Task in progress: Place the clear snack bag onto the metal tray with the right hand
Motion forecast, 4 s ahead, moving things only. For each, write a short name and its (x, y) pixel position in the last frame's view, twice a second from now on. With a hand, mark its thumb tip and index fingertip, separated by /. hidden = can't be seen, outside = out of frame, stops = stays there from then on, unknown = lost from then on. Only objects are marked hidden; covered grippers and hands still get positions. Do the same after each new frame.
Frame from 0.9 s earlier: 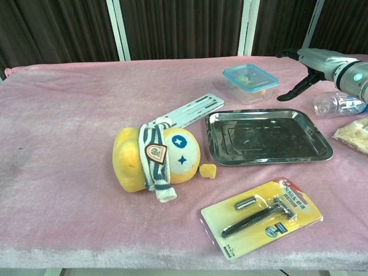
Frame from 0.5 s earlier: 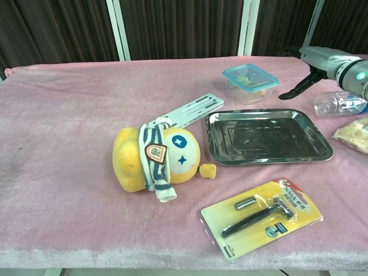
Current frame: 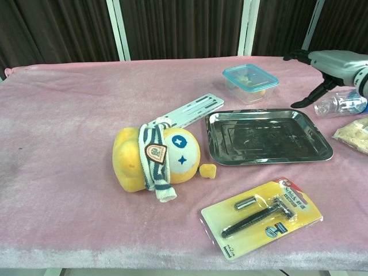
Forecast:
clear snack bag: (363, 136) (363, 136) (363, 136) (364, 136) (362, 129) (331, 101) (269, 120) (256, 129) (256, 129)
right robot hand: (292, 106)/(283, 59) outside outside (367, 139)/(353, 113) (367, 135)/(354, 109) (328, 109)/(320, 80) (286, 122)/(266, 69) (339, 99)/(325, 29) outside

